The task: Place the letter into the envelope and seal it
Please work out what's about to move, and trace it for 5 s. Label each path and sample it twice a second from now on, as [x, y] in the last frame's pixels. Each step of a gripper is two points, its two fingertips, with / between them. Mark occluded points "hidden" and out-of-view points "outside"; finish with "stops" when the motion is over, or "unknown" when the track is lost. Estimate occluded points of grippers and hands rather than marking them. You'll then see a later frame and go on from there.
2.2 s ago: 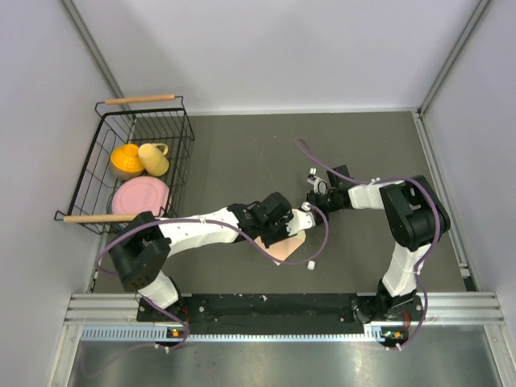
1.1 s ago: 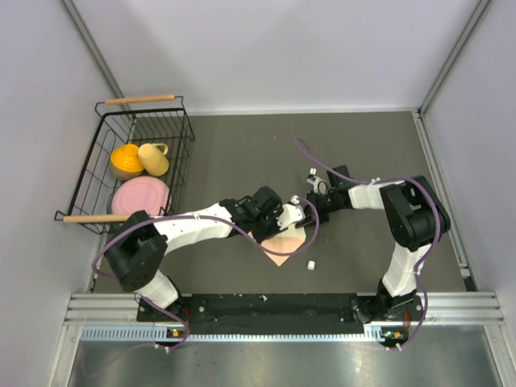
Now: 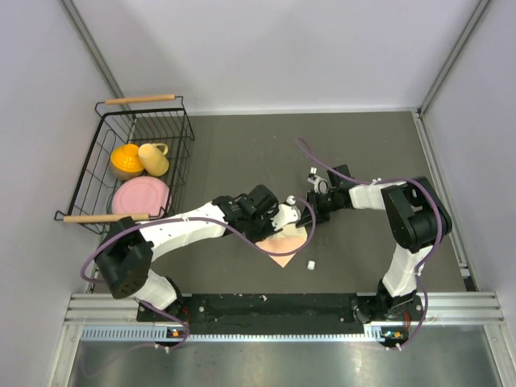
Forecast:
peach envelope: [280, 236] [280, 236] [280, 235] [281, 225] [281, 211] [286, 234] [284, 231] stops
green and white glue stick: hidden hidden hidden [250, 196] [234, 181] [231, 185] [234, 193] [238, 198] [243, 201] [248, 205] [248, 208]
small white cap: [311, 265] [311, 265] [311, 265] [311, 265] [311, 265] [311, 265] [315, 273] [317, 269] [316, 273] [314, 279] [312, 286]
robot's left gripper: [261, 234]/[263, 239] [259, 242]/[260, 247] [259, 220]/[262, 225] [244, 201]/[248, 204] [232, 188]/[236, 191] [230, 194]/[234, 196] [231, 204]/[235, 207] [237, 208]/[240, 211] [247, 206]/[249, 210] [249, 213]/[251, 216] [249, 217]/[250, 220]
robot's right gripper: [297, 225]/[297, 225] [297, 225]/[297, 225] [297, 224]/[297, 224] [297, 217]/[297, 217] [301, 205]/[301, 205] [290, 217]/[290, 217] [287, 207]/[288, 207] [290, 208]/[297, 204] [289, 192]/[296, 181] [287, 195]/[295, 183] [288, 207]/[294, 199]

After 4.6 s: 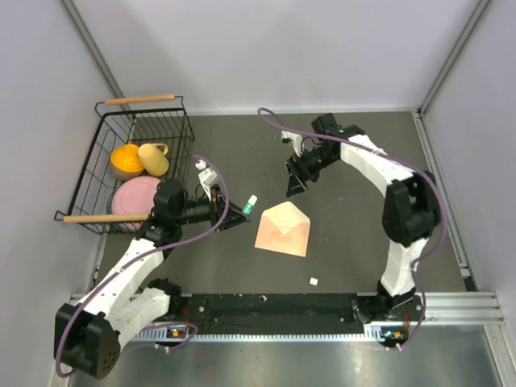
peach envelope: [283, 230] [283, 230] [284, 233] [286, 230] [291, 223] [294, 219] [294, 218] [293, 219] [289, 222] stops
green and white glue stick: [248, 206] [248, 208] [248, 209] [248, 209] [254, 207] [263, 206] [270, 206] stops
robot's left gripper: [249, 215]/[251, 218] [249, 218]/[250, 221] [249, 219]/[250, 222] [248, 218]/[250, 220] [248, 216]/[252, 217] [264, 214]/[268, 215] [272, 215]/[276, 215] stops
robot's right gripper: [287, 197]/[294, 186] [286, 205]/[291, 198] [283, 206]/[286, 201] [289, 213]/[289, 213] [301, 191]/[301, 191] [306, 200]/[306, 200] [305, 200]/[305, 200] [295, 206]/[299, 205] [286, 214]/[290, 214] [287, 220]/[287, 220] [285, 224]/[286, 224]

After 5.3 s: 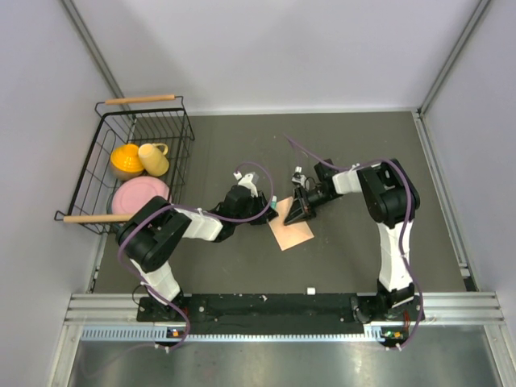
robot's right gripper: [285, 224]/[285, 224] [282, 217]/[286, 222] [278, 210]/[286, 219] [278, 206]/[285, 217] [278, 204]/[284, 215] [279, 212]/[287, 222] [280, 217]/[288, 226] [277, 206]/[285, 216] [277, 204]/[286, 215] [277, 213]/[287, 223] [278, 213]/[288, 223]

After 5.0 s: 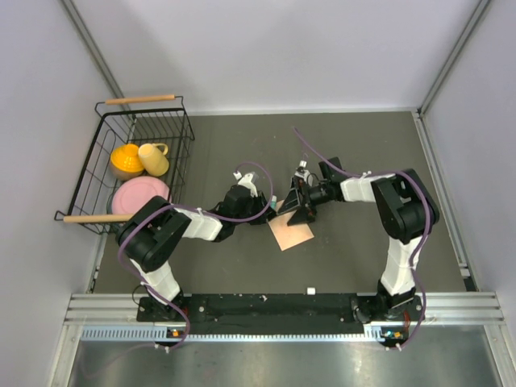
green and white glue stick: [273, 204] [271, 203] [269, 202] [266, 202] [259, 219] [246, 245] [235, 247] [224, 226] [221, 220] stops
robot's left gripper: [273, 214]/[277, 213] [273, 214]/[277, 213] [279, 205]/[283, 205] [262, 204]/[264, 210] [253, 213]/[252, 219] [239, 238]/[238, 244] [229, 240]/[229, 247] [217, 221]/[219, 227] [214, 216]/[217, 222] stops
robot's right gripper: [278, 214]/[287, 223] [284, 212]/[294, 222] [285, 199]/[294, 202] [296, 182]/[303, 172] [267, 221]/[271, 212] [314, 266]/[316, 247] [324, 295]/[319, 275] [313, 300]/[309, 284] [310, 296]/[308, 285] [310, 285]/[308, 280] [314, 276]/[312, 269]

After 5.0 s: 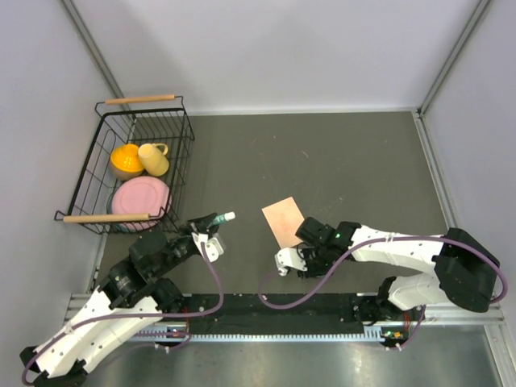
green and white glue stick: [223, 219] [226, 219] [226, 219] [226, 219] [230, 222] [237, 225] [253, 221] [251, 224] [250, 225] [251, 227] [258, 229]
robot's left gripper: [217, 215]/[220, 221] [220, 216]/[222, 222] [220, 216]/[223, 221] [220, 216]/[223, 222] [224, 219]/[227, 225] [233, 224]/[234, 230] [246, 219]/[247, 225] [245, 221]/[245, 227] [244, 222]/[245, 228] [245, 224]/[245, 231] [254, 222]/[254, 228]
robot's right gripper: [314, 275]/[312, 269] [318, 277]/[313, 260] [316, 280]/[313, 268] [316, 277]/[313, 268] [318, 272]/[317, 268] [298, 244]/[299, 241] [306, 241]/[307, 238] [322, 232]/[323, 230] [317, 236]/[324, 226] [313, 236]/[323, 220] [280, 218]/[282, 207]

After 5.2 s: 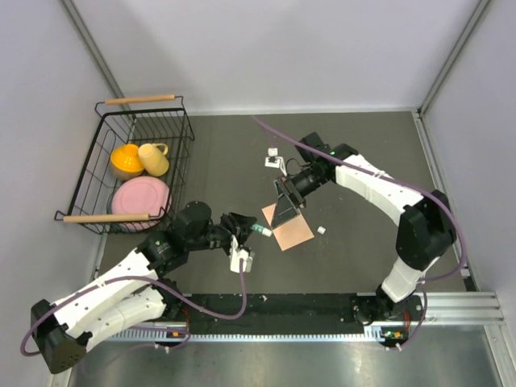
green and white glue stick: [260, 229] [263, 230] [266, 219] [269, 204] [270, 208] [268, 210] [267, 211] [262, 219] [258, 229] hidden hidden
robot's left gripper: [256, 221]/[255, 227] [257, 223]/[255, 228] [255, 218]/[254, 225] [230, 194]/[237, 214] [252, 203]/[253, 205] [259, 208]/[261, 208] [262, 207]/[263, 206] [256, 214]/[256, 218] [250, 230]/[249, 233] [230, 188]/[237, 217] [254, 202]/[260, 215]
robot's right gripper: [272, 226]/[274, 220] [258, 232]/[259, 228] [259, 234]/[260, 234] [276, 212]/[276, 209] [277, 214]/[276, 210] [276, 214]/[276, 211] [276, 212]/[275, 209] [269, 224]/[269, 221] [264, 241]/[263, 239] [279, 214]/[279, 211] [284, 209]/[283, 205]

